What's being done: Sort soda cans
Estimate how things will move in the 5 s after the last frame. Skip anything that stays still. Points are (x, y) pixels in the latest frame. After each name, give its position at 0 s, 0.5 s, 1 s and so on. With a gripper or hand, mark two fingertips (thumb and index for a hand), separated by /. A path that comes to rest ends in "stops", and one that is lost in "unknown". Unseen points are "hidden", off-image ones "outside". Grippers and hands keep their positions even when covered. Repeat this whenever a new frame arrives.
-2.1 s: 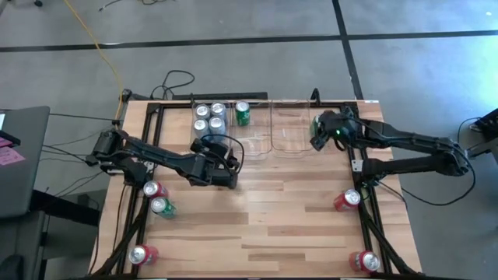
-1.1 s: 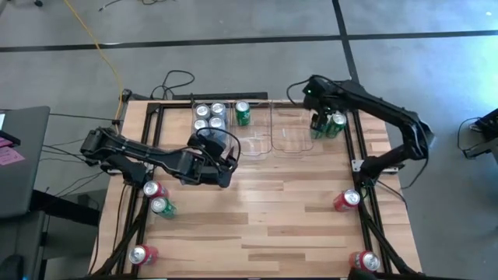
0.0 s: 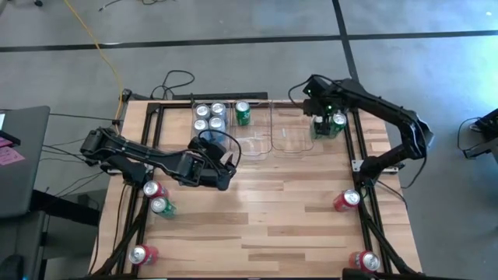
green soda can: (318, 127) (318, 127) (318, 127) (319, 126) (321, 120) (310, 110) (289, 101) (264, 107) (256, 112) stops
robot's left gripper: (216, 140)/(232, 154) (216, 140)/(232, 154) (216, 140)/(232, 154) (215, 140)/(232, 154) (215, 140)/(232, 154) (213, 139)/(229, 153) (199, 138)/(216, 151) stops
robot's right gripper: (317, 126)/(319, 107) (319, 131)/(321, 113) (319, 129)/(321, 112) (317, 130)/(321, 115) (321, 125)/(325, 113) (315, 115)/(318, 101) (293, 109)/(296, 95) (268, 113)/(270, 99) (261, 116)/(261, 103) (258, 118)/(258, 103) (257, 118)/(258, 101)

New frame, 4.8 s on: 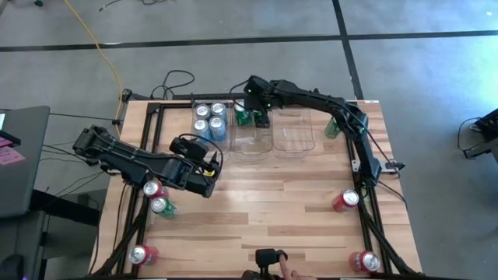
green soda can: (335, 126) (335, 126) (335, 126) (335, 126) (335, 126) (335, 126) (335, 126) (333, 126) (328, 126) (322, 125) (321, 125)
human hand: (294, 272)/(282, 256) (307, 278)/(298, 263) outside outside outside outside outside outside outside outside outside
robot's left gripper: (198, 139)/(217, 151) (198, 139)/(217, 151) (199, 139)/(217, 151) (199, 137)/(216, 151) (198, 131)/(216, 144) (202, 128)/(219, 142) stops
robot's right gripper: (256, 118)/(257, 101) (266, 117)/(268, 99) (300, 108)/(308, 91) (320, 105)/(335, 94) (331, 115)/(347, 107) (330, 117)/(345, 110) (328, 120)/(345, 114) (324, 124)/(340, 118) (316, 124)/(332, 118) (309, 120)/(325, 114) (319, 121)/(335, 116)

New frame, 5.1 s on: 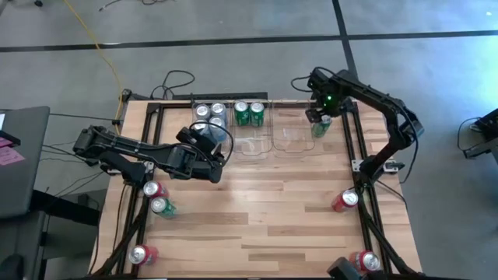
green soda can: (321, 125) (320, 125) (319, 124) (320, 124) (320, 124) (319, 119) (311, 105) (283, 113) (257, 128) (250, 134) (247, 139)
robot's left gripper: (204, 129)/(221, 143) (204, 129)/(221, 143) (204, 129)/(221, 144) (205, 131)/(221, 145) (205, 131)/(221, 145) (205, 131)/(221, 145) (203, 131)/(220, 145) (200, 127)/(218, 140) (195, 127)/(213, 140) (186, 128)/(205, 139) (186, 128)/(205, 139)
robot's right gripper: (318, 123)/(334, 118) (313, 122)/(329, 117) (312, 120)/(327, 115) (314, 120)/(330, 115) (314, 123)/(327, 118) (317, 117)/(330, 112) (313, 104)/(326, 98) (284, 112)/(295, 104) (255, 126)/(263, 115) (249, 136)/(256, 125) (243, 140)/(251, 125)

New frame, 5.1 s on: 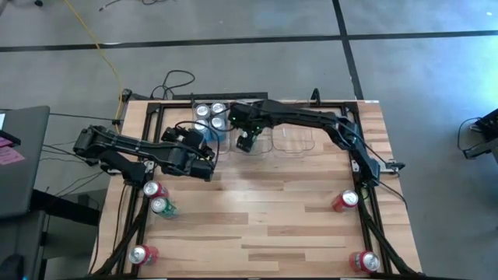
green soda can: (246, 140) (249, 142) (249, 142) (247, 142) (244, 139) (245, 139) (244, 136) (243, 131) (243, 129) stops
robot's right gripper: (243, 141)/(251, 125) (247, 133)/(256, 118) (259, 149)/(264, 138) (253, 148)/(255, 145) (247, 142)/(248, 140) (250, 150)/(251, 148) (246, 146)/(247, 144) (244, 139)/(245, 138) (245, 141)/(246, 139) (243, 137)/(244, 136) (245, 130)/(246, 128)

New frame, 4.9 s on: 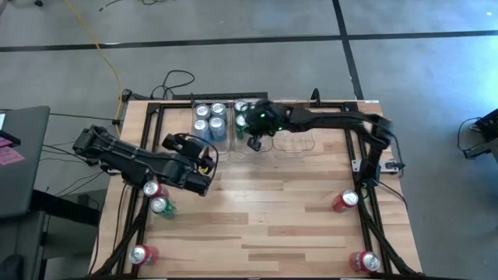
green soda can: (163, 207) (163, 207) (163, 207) hidden hidden hidden hidden hidden hidden (236, 131) (246, 131)
robot's left gripper: (190, 133)/(208, 146) (183, 165)/(199, 180) (164, 188)/(183, 199) (149, 207)/(171, 211) (147, 203)/(169, 206) (150, 203)/(171, 206) (157, 207)/(173, 210) (176, 195)/(192, 200) (204, 147)/(217, 155) (230, 121)/(240, 132) (256, 112)/(263, 126)
robot's right gripper: (244, 132)/(245, 129) (264, 137)/(264, 134) (279, 145)/(279, 142) (280, 146)/(280, 143) (278, 144)/(279, 141) (278, 144)/(279, 142) (278, 144)/(279, 142) (284, 152)/(285, 150) (288, 163)/(288, 160) (291, 162)/(291, 160) (293, 163)/(293, 161)

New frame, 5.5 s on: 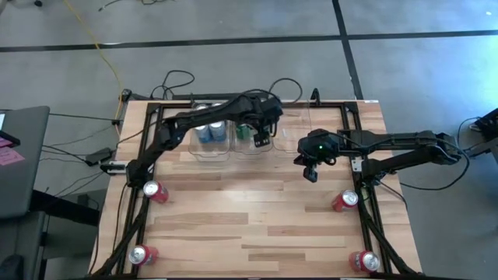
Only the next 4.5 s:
robot's left gripper: (259, 118)/(263, 132) (257, 121)/(261, 137) (258, 118)/(263, 134) (249, 105)/(257, 123) (228, 119)/(238, 138) (220, 142)/(231, 160) (215, 168)/(226, 186) (207, 183)/(219, 201) (188, 139)/(200, 155) (159, 166)/(172, 175)
robot's right gripper: (294, 164)/(294, 161) (293, 164)/(294, 161) (293, 163)/(293, 161) (275, 138)/(276, 137) (261, 135)/(261, 135) (257, 133)/(257, 132) (256, 134)/(257, 133) (267, 138)/(267, 137) (270, 147)/(270, 146) (268, 147)/(268, 146)

